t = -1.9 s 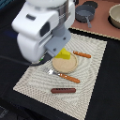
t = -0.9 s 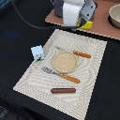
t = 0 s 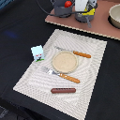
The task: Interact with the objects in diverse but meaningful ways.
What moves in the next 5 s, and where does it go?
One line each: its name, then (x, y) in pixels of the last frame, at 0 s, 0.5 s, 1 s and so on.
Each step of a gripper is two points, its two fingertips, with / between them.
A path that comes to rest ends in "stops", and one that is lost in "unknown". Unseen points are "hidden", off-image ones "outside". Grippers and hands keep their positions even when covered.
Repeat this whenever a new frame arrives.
yellow cheese wedge: (89, 12) (91, 7) (92, 4) (89, 8) (85, 12) (85, 12) (85, 12) hidden hidden (85, 12) (85, 12)
gripper: (83, 12)/(85, 5) (85, 6)/(87, 0) (86, 4)/outside (86, 5)/outside (86, 4)/outside (88, 4)/outside (86, 14)/(91, 4) (78, 27)/(87, 18) (69, 41)/(80, 31) (60, 57)/(72, 46) (53, 75)/(65, 61)

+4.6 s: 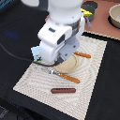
brown sausage: (64, 91) (64, 91) (64, 91) (64, 91) (64, 91) (64, 91) (64, 91) (64, 91) (64, 91) (63, 94) (63, 98)
gripper: (59, 61)/(70, 49) (53, 77)/(64, 62) (52, 83)/(60, 66) (55, 92)/(62, 73) (58, 94)/(65, 76) (55, 96)/(62, 78) (51, 99)/(59, 81) (53, 100)/(60, 82) (55, 100)/(62, 83) (57, 99)/(62, 87) (59, 95)/(61, 92)

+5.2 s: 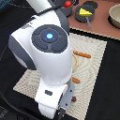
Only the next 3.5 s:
brown sausage: (64, 98) (68, 96) hidden (83, 60) (80, 56) (75, 55) (72, 55) (68, 58)
gripper: (60, 96)/(61, 92) (68, 87)/(69, 83) (77, 70)/(78, 66) (82, 60)/(82, 57) (78, 57)/(78, 54) (74, 56)/(74, 53) (70, 56)/(70, 53) (66, 59)/(67, 56)

